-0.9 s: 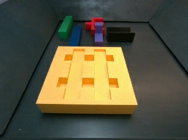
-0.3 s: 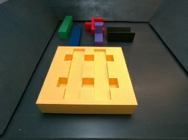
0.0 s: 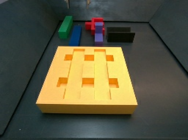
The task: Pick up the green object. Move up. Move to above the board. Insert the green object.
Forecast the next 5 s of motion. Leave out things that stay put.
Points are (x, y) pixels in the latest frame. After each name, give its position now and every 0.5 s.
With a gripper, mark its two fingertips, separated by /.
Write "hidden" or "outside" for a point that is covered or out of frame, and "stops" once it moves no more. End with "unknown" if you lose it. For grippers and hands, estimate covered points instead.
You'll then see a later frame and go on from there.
green rectangular block: (66, 27) (66, 27) (66, 27) (66, 27) (66, 27) (65, 27) (64, 27) (64, 27) (64, 27) (63, 20) hidden
robot gripper: (69, 8)/(87, 9) (62, 15)/(80, 16) (59, 20)/(76, 21) (58, 22)/(75, 23) (58, 23)/(74, 25) (60, 24)/(71, 26) (61, 25)/(69, 26) (61, 25)/(69, 26) (60, 25)/(69, 26) (60, 18)/(69, 20) outside

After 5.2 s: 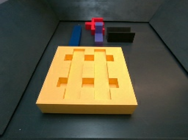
green rectangular block: hidden hidden hidden hidden hidden (84, 3) (81, 20) (79, 37) (77, 52) (75, 63) (75, 69)
robot gripper: outside outside outside outside outside outside outside outside (70, 48)/(87, 49) (70, 57)/(86, 58) (69, 63)/(85, 63)

